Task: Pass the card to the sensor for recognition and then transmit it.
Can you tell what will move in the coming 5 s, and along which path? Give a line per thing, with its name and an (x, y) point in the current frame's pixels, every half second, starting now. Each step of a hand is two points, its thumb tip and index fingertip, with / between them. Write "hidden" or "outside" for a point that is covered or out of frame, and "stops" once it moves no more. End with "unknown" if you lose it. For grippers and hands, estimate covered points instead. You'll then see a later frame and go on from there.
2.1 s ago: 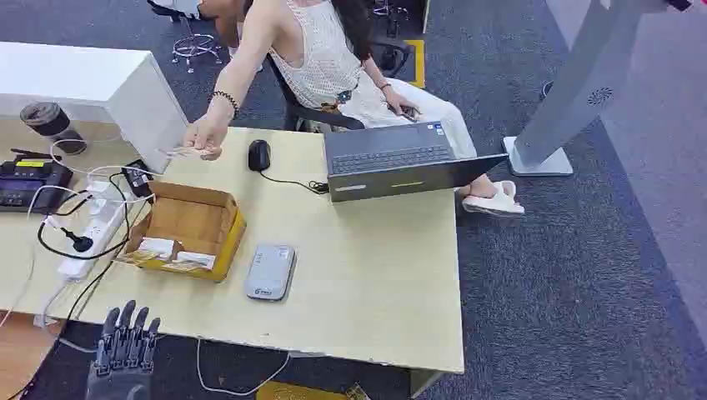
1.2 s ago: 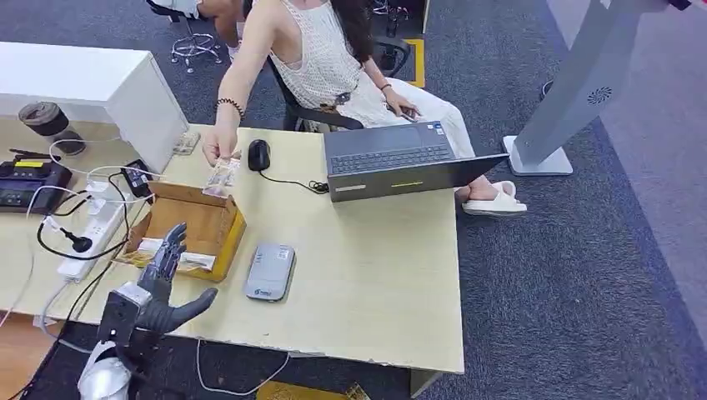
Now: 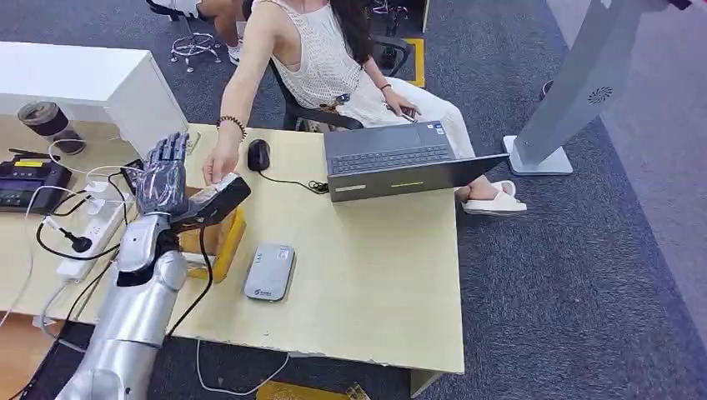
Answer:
pale printed card: (213, 191) (197, 162) (194, 158) (228, 185) (263, 212) hidden (291, 271) (289, 265) hidden hidden hidden
robot hand: (210, 196)/(187, 134) (203, 177)/(178, 105) (193, 161)/(192, 148) (231, 189)/(233, 174) (268, 217)/(274, 200) (297, 257)/(305, 240) (294, 275)/(301, 258) (293, 269)/(299, 252) (287, 262)/(291, 246) (281, 260)/(283, 245) (269, 228)/(272, 210)
human hand on the left: (217, 181)/(225, 180) (192, 148)/(200, 152) (200, 154)/(207, 166) (212, 158)/(219, 168) (224, 163)/(231, 170) (217, 164)/(223, 170) (230, 166)/(236, 173) (232, 167)/(238, 173) (240, 168)/(246, 175) (247, 167)/(255, 176) (257, 164)/(269, 174)

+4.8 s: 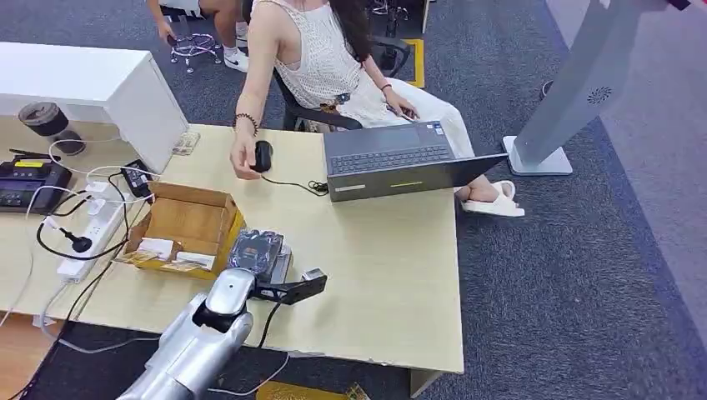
robot hand: (277, 256)/(281, 241) (257, 185)/(260, 164) (233, 129)/(235, 108) (247, 155)/(243, 99) (254, 215)/(246, 149) (239, 267)/(234, 206) (203, 283)/(199, 224) (180, 283)/(174, 224) (177, 283)/(170, 223) (179, 281)/(173, 222) (175, 271)/(177, 247)
human hand on the left: (251, 166)/(260, 176) (265, 162)/(283, 172) (265, 114)/(250, 129) outside (229, 179)/(221, 183) (230, 180)/(223, 184) (231, 181)/(224, 185) (231, 181)/(224, 185) (231, 181)/(224, 185) (230, 180)/(224, 184) (246, 162)/(241, 168)
human hand on the right: (414, 109)/(418, 118) (414, 109)/(419, 118) (414, 109)/(419, 118) (414, 109)/(418, 118) (413, 109)/(416, 118) (413, 109)/(417, 118) (414, 109)/(418, 118) (414, 109)/(418, 118) (414, 109)/(418, 118) (413, 109)/(417, 119) (401, 115)/(404, 123)

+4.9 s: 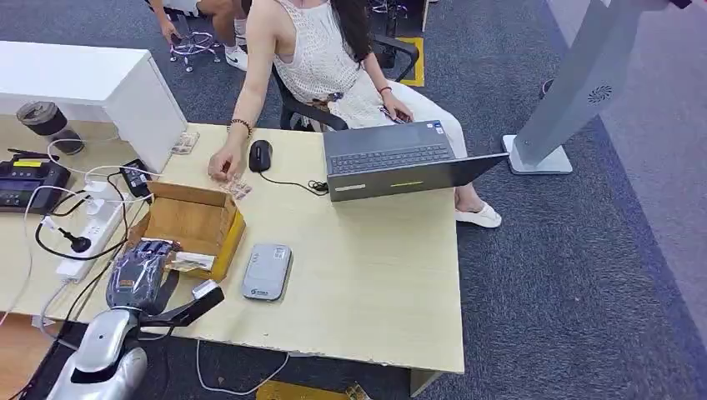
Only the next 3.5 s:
gold card: hidden (175, 263) (181, 246) (219, 196) (247, 136) (252, 94) stops
robot hand: (176, 272)/(177, 245) (170, 267)/(177, 253) (174, 250)/(180, 236) (210, 199)/(216, 182) (237, 138)/(242, 118) (243, 98)/(246, 76) stops
human hand on the left: (232, 176)/(226, 180) (302, 109)/(299, 117) (324, 119)/(320, 128) (326, 120)/(319, 129) (286, 126)/(281, 138) (262, 108)/(264, 122) (257, 103)/(263, 116) (257, 104)/(264, 118)
human hand on the right: (408, 113)/(410, 122) (372, 123)/(380, 128) stops

